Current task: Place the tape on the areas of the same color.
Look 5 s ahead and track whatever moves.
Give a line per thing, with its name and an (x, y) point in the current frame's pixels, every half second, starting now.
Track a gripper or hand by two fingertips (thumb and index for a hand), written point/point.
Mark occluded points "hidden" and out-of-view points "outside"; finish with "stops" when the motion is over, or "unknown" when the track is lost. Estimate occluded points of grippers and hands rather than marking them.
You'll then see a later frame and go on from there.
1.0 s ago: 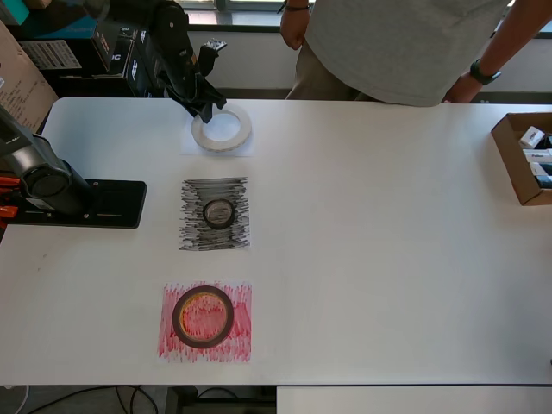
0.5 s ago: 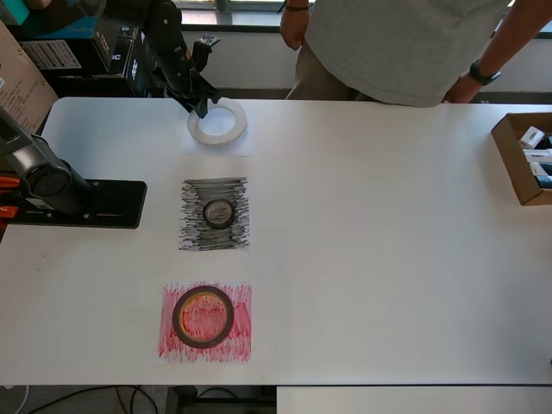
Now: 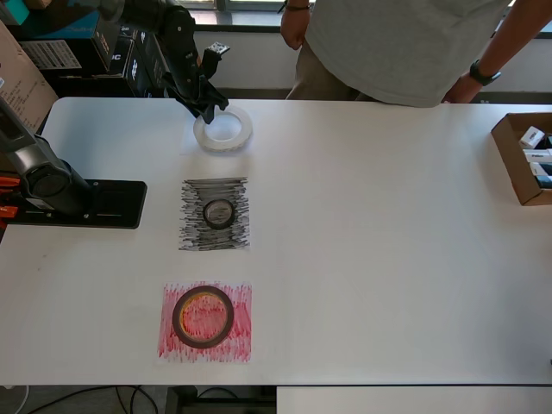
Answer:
human hand on the left: (302, 45)/(296, 49) (302, 45)/(296, 49) (301, 41)/(295, 46) (295, 32)/(289, 37) (289, 23)/(284, 28) (265, 24)/(258, 28) (228, 31)/(219, 33) (221, 36)/(212, 38) (222, 42)/(212, 44) stops
human hand on the right: (443, 102)/(451, 106) (443, 102)/(451, 106) (440, 100)/(447, 104) (430, 94)/(438, 99) (421, 88)/(429, 94) (400, 78)/(408, 84) (372, 64)/(378, 71) (367, 58)/(373, 65) (367, 53)/(373, 60) (363, 52)/(367, 58) (358, 54)/(363, 61)
robot's right gripper: (202, 115)/(208, 117) (200, 114)/(206, 117) (199, 112)/(205, 114) (198, 112)/(205, 114) (202, 121)/(208, 124) (201, 119)/(208, 122) (203, 118)/(210, 121) (214, 95)/(224, 98) (258, 88)/(268, 92) (273, 124)/(283, 130) (237, 117)/(247, 122)

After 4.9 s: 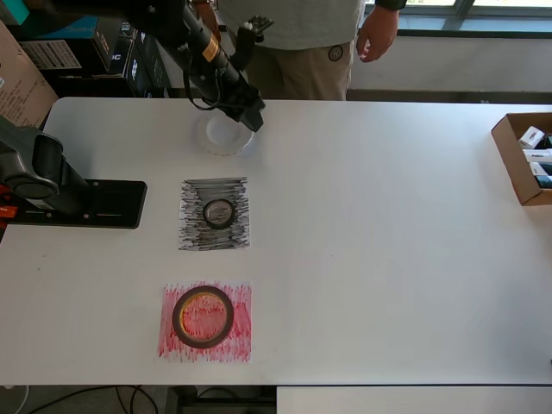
human hand on the left: (219, 41)/(211, 41) (216, 46)/(207, 44) (218, 43)/(208, 45) (221, 41)/(211, 43) (224, 47)/(214, 50) (228, 57)/(217, 60) (231, 67)/(220, 70) (236, 72)/(225, 75) (241, 71)/(230, 73) (246, 70)/(235, 72) (247, 73)/(238, 74)
human hand on the right: (359, 54)/(363, 61) (356, 54)/(361, 61) (358, 53)/(362, 59) (361, 51)/(365, 57) (367, 55)/(372, 60) (375, 71)/(380, 76) (383, 86)/(389, 91) (390, 97)/(396, 101) (393, 99)/(401, 103) (397, 101)/(405, 104) (397, 101)/(406, 104)
robot's right gripper: (245, 118)/(255, 123) (218, 118)/(227, 122) (190, 124)/(198, 126) (170, 130)/(175, 131) (167, 129)/(171, 129) (152, 138)/(153, 138) (144, 135)/(143, 135) (140, 136)/(138, 135) stops

